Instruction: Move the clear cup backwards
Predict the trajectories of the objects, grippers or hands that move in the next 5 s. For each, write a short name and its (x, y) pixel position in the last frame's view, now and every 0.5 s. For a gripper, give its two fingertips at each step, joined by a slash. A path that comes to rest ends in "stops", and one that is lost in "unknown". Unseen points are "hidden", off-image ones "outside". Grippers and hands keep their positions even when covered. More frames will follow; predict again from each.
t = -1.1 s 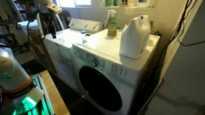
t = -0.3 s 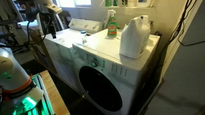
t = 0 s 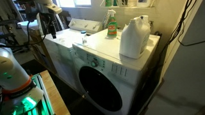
clear plastic cup: (89, 42) (89, 42) (89, 42) (89, 42) (89, 42) (89, 42) (89, 42) (89, 42) (89, 42) (89, 41) (91, 37)
gripper: (56, 39)/(53, 33) (56, 39)/(53, 33) (57, 37)/(55, 31) (64, 31)/(62, 26) (75, 32)/(73, 27) (83, 37)/(81, 32) (85, 42)/(83, 37) (88, 43)/(85, 38) (89, 43)/(88, 39) (89, 41)/(89, 41) (89, 37)/(89, 37)

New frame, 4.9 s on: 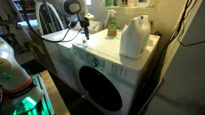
clear plastic cup: (89, 40) (94, 30) (97, 27) (101, 24) (107, 25) (109, 27) (111, 31) (113, 36) (117, 37) (119, 40) (119, 41)
gripper: (88, 40)/(88, 40) (94, 30)/(94, 29) (96, 27)/(96, 27) (100, 25)/(100, 25) (108, 27)/(108, 26) (108, 27)/(108, 27) (109, 32)/(109, 32) (113, 36)/(113, 36) (116, 37)/(116, 37) (118, 40)/(118, 40) (116, 40)/(118, 39)

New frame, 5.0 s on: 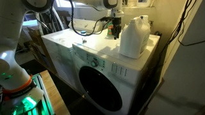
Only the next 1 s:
gripper: (116, 40)/(118, 39) (105, 31)/(109, 31) (99, 31)/(100, 32)

